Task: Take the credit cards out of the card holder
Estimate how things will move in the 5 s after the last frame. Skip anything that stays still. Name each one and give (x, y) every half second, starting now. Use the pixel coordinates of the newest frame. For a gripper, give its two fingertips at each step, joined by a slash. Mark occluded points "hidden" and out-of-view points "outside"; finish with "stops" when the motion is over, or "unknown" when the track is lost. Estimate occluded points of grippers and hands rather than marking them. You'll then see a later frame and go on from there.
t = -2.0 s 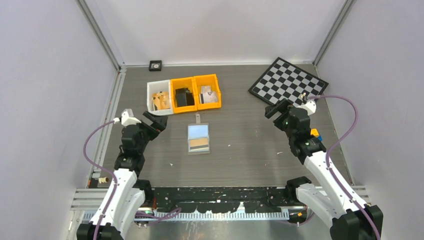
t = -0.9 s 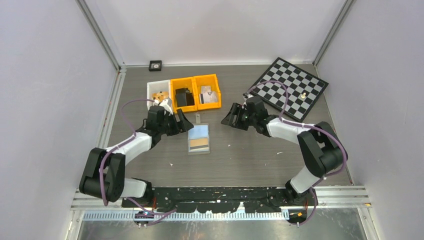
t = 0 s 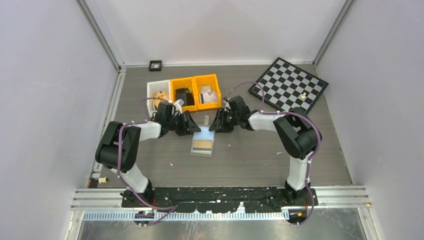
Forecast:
grey card holder with blue sleeves: (203, 141) (205, 139) (205, 139) (206, 138) (217, 126) (225, 120) (217, 124) (209, 133) (209, 132) (204, 128) (197, 123)
robot's left gripper: (195, 132)/(201, 130) (198, 132)/(200, 131) (199, 132)/(199, 132) (198, 132)/(201, 131) (201, 126)/(207, 124) (209, 126)/(211, 122) (198, 116)/(202, 115) (201, 122)/(205, 121) (209, 123)/(209, 123) (202, 120)/(203, 120) (192, 114)/(192, 114)
robot's right gripper: (210, 130)/(215, 131) (207, 129)/(215, 131) (211, 131)/(215, 132) (212, 131)/(212, 131) (226, 119)/(227, 119) (236, 115)/(236, 115) (227, 118)/(227, 118) (216, 125)/(216, 125) (218, 123)/(218, 123) (212, 122)/(223, 121) (200, 134)/(208, 132)

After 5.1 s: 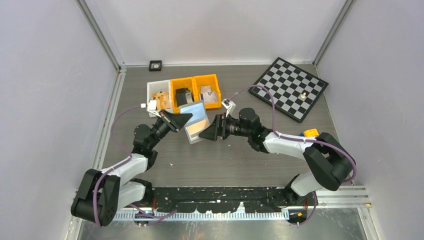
robot's right gripper: (199, 135)/(207, 132) (202, 133)/(203, 133) (205, 129)/(205, 129) (204, 131)/(206, 131) (200, 130)/(206, 131) (200, 129)/(201, 129) (201, 125)/(202, 125) (208, 131)/(208, 131) (208, 132)/(209, 132) (206, 129)/(211, 129) (208, 124)/(211, 124)

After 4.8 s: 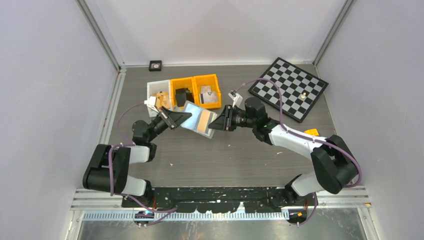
grey card holder with blue sleeves: (199, 119) (197, 118) (199, 117) (201, 120) (201, 122) (201, 122) (202, 119) (203, 116) stops
robot's left gripper: (191, 113)/(191, 113) (187, 112)/(187, 112) (189, 112)/(189, 112) (178, 114)/(183, 111) (190, 118)/(192, 118) (201, 119)/(203, 119) (202, 117)/(202, 117) (200, 116)/(200, 116) (185, 119)/(194, 117) (194, 119)/(198, 117) (197, 116)/(197, 116)
robot's right gripper: (209, 126)/(211, 126) (208, 124)/(212, 124) (208, 123)/(209, 123) (211, 125)/(211, 125) (212, 125)/(212, 125) (209, 125)/(209, 125) (210, 123)/(210, 123) (213, 120)/(213, 120) stops

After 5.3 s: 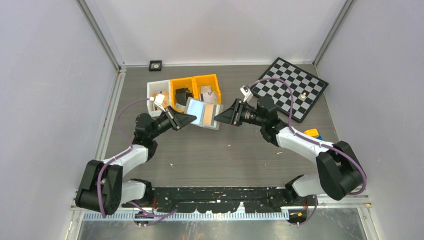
grey card holder with blue sleeves: (202, 113) (202, 113) (203, 114) (204, 115) (205, 117) (208, 120) (210, 121) stops
robot's left gripper: (195, 116)/(195, 116) (195, 117)/(195, 117) (197, 118)/(197, 118) (198, 119)/(199, 119) (201, 120)/(201, 120) (202, 123)/(203, 123) (204, 123)/(204, 123) (196, 119)/(200, 118) (200, 122)/(201, 121) stops
robot's right gripper: (214, 118)/(216, 119) (215, 118)/(216, 118) (215, 118)/(215, 118) (215, 119)/(215, 119) (216, 120)/(216, 120) (215, 122)/(218, 123) (216, 122)/(217, 122) (217, 123)/(218, 123) (217, 123)/(218, 124) (218, 122)/(224, 123) (226, 115)/(232, 115)

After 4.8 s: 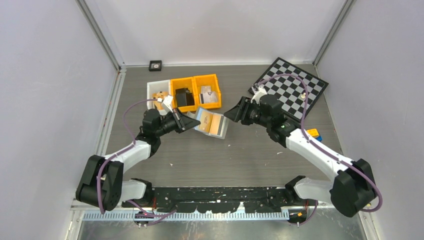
grey card holder with blue sleeves: (211, 123) (212, 121) (213, 119) (213, 119) (214, 118) (215, 117) (208, 116) (198, 117) (186, 124) (180, 129) (181, 132)
gold credit card: (205, 121) (207, 119) (209, 117) (209, 117) (209, 116) (209, 115) (210, 116) (207, 111) (195, 99) (170, 94) (163, 95)
robot's left gripper: (199, 122)/(199, 122) (200, 120)/(201, 119) (202, 118)/(202, 118) (203, 117)/(203, 117) (203, 116)/(203, 116) (203, 116)/(203, 116) (196, 115)/(197, 115) (187, 117)/(187, 116) (176, 123)/(176, 123) (172, 128)/(172, 128) (172, 133)/(173, 132)
robot's right gripper: (225, 115)/(231, 116) (217, 120)/(220, 120) (211, 119)/(213, 121) (212, 118)/(215, 120) (212, 116)/(213, 117) (213, 116)/(213, 116) (216, 116)/(216, 116) (220, 114)/(220, 114) (201, 101)/(201, 101) (173, 94)/(173, 94) (165, 96)/(165, 96)

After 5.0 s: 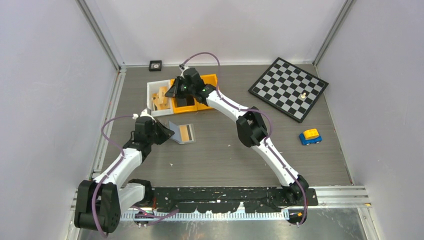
grey card holder with blue sleeves: (182, 133) (183, 131) (187, 128) (197, 113) (201, 111) (202, 114) (202, 119) (200, 116) (198, 111) stops
robot's left gripper: (172, 133)/(173, 132) (174, 131)/(174, 131) (178, 128)/(179, 128) (187, 114)/(187, 113) (190, 112)/(191, 112) (181, 118)/(186, 114) (197, 119)/(199, 119) (202, 120)/(204, 120) (202, 114)/(202, 114) stops
robot's right gripper: (165, 96)/(165, 96) (167, 98)/(175, 99) (194, 112)/(207, 112) (214, 114)/(223, 117) (211, 115)/(212, 116) (214, 117)/(214, 117) (211, 121)/(212, 121) (208, 118)/(208, 118) (208, 114)/(208, 114) stops

